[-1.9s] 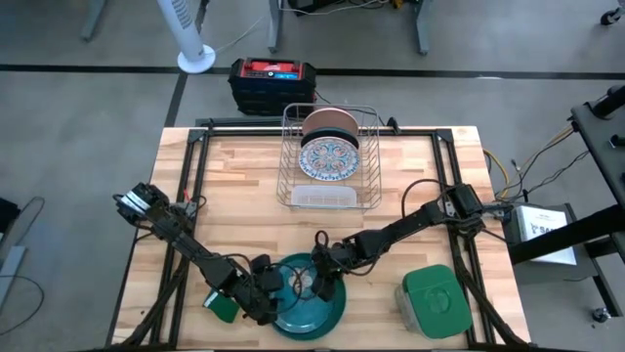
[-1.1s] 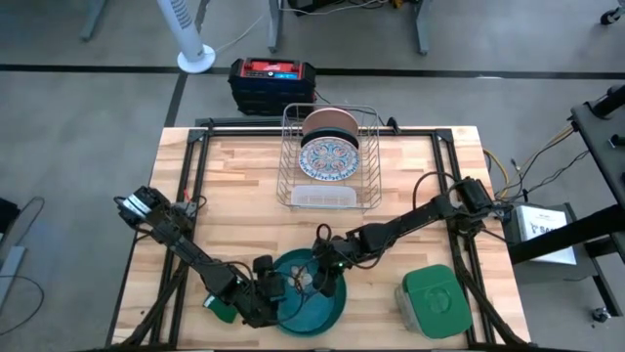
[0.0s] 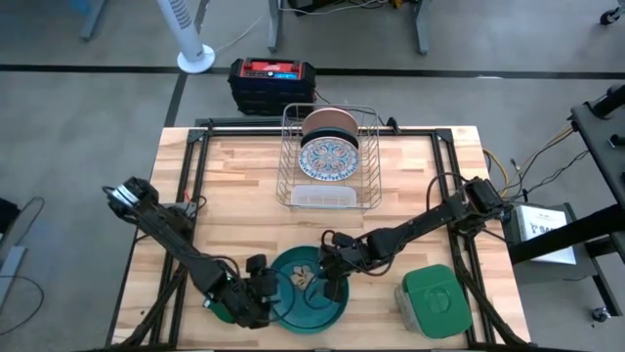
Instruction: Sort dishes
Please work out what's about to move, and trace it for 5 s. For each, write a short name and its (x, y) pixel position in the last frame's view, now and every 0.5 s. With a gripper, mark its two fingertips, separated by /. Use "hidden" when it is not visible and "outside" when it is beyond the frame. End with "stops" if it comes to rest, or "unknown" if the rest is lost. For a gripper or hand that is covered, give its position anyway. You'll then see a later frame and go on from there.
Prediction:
dark teal flower plate: (306, 296) (307, 296) (308, 292) (307, 285) (306, 285) (304, 282) (306, 279) (311, 274) (323, 260) (339, 176) (341, 154)
robot's left gripper: (278, 284)/(279, 301) (279, 282)/(280, 299) (280, 275)/(279, 294) (279, 254)/(280, 272) (277, 252)/(278, 270) (275, 253)/(277, 271) (276, 248)/(279, 266) (274, 237)/(279, 255) (266, 237)/(271, 254) (265, 237)/(270, 254) (261, 230)/(267, 245)
robot's right gripper: (324, 276)/(325, 273) (324, 273)/(324, 271) (325, 270)/(326, 267) (326, 264)/(326, 263) (325, 262)/(325, 262) (323, 260)/(323, 260) (331, 256)/(331, 256) (333, 255)/(333, 255) (345, 241)/(345, 241) (371, 166)/(371, 166) (364, 134)/(364, 134)

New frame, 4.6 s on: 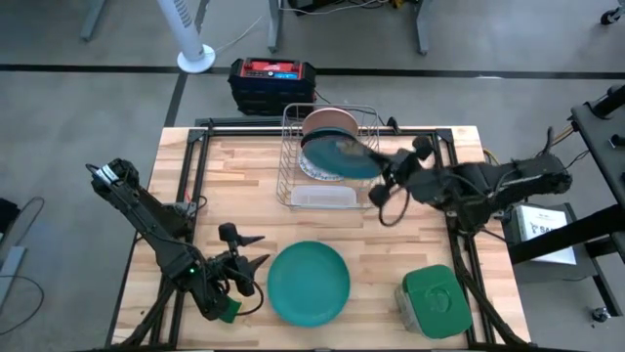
robot's left gripper: (265, 237)/(270, 254) (261, 229)/(266, 245) (263, 231)/(270, 247) (267, 236)/(273, 252) (287, 231)/(291, 246) (311, 235)/(311, 252) (320, 239)/(315, 255) (317, 228)/(312, 244) (298, 212)/(297, 229) (283, 189)/(287, 205) (271, 175)/(278, 190)
robot's right gripper: (374, 153)/(374, 153) (363, 132)/(363, 132) (363, 137)/(363, 137) (364, 139)/(364, 139) (362, 144)/(362, 144) (362, 147)/(362, 147) (362, 149)/(362, 149) (362, 149)/(362, 149) (362, 151)/(362, 151) (359, 147)/(359, 147) (351, 155)/(351, 155)

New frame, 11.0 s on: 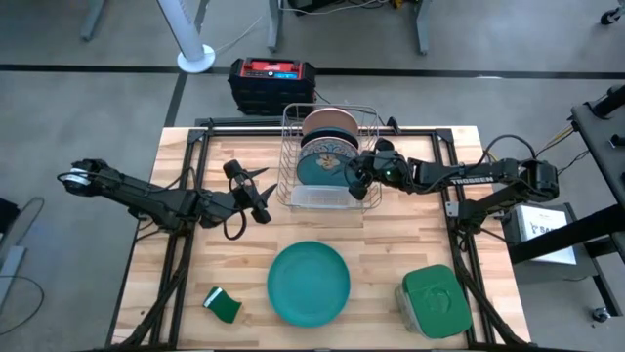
robot's left gripper: (269, 169)/(277, 183) (269, 169)/(277, 183) (269, 169)/(277, 183) (268, 169)/(277, 184) (277, 191)/(281, 207) (287, 191)/(290, 208) (288, 182)/(292, 200) stops
robot's right gripper: (347, 164)/(350, 160) (346, 167)/(352, 157) (347, 169)/(357, 155) (349, 171)/(360, 155) (365, 166)/(376, 152) (361, 167)/(369, 157) (356, 162)/(363, 151) (353, 165)/(359, 156) (352, 166)/(355, 160) (355, 165)/(357, 163) (357, 164)/(357, 164)

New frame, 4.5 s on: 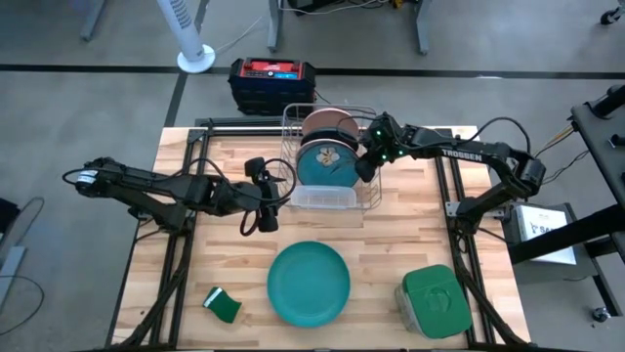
dark teal flower plate: (328, 167) (329, 167) (333, 168) (334, 172) (334, 176) (336, 180) (339, 185) (335, 171) (333, 177) stops
robot's right gripper: (355, 165)/(357, 163) (357, 164)/(357, 164) (360, 157)/(361, 156) (355, 155)/(355, 155) (353, 158)/(353, 158) (351, 164)/(352, 163) (351, 163)/(351, 163) (350, 152)/(350, 151) (346, 156)/(346, 156) stops

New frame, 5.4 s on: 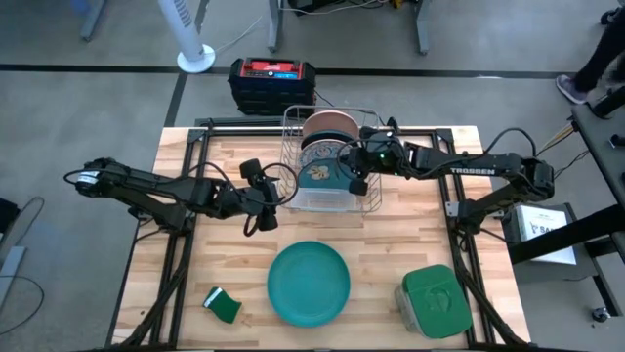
dark teal flower plate: (327, 180) (328, 177) (329, 174) (331, 171) (340, 168) (346, 167) (346, 164) (346, 164) (344, 166) (341, 171) (338, 175)
robot's left gripper: (280, 180)/(285, 196) (280, 180)/(285, 196) (280, 180)/(285, 196) (279, 178)/(284, 194) (276, 163)/(283, 178) (277, 161)/(284, 176) (280, 158)/(288, 173) (272, 147)/(284, 160) (273, 145)/(286, 158) stops
robot's right gripper: (340, 159)/(340, 158) (338, 160)/(339, 159) (338, 160)/(338, 160) (343, 150)/(343, 150) (353, 147)/(353, 147) (362, 146)/(362, 145) (359, 146)/(360, 146) (359, 147)/(359, 146) (358, 146)/(358, 145) (352, 154)/(352, 153) (348, 155)/(348, 155)

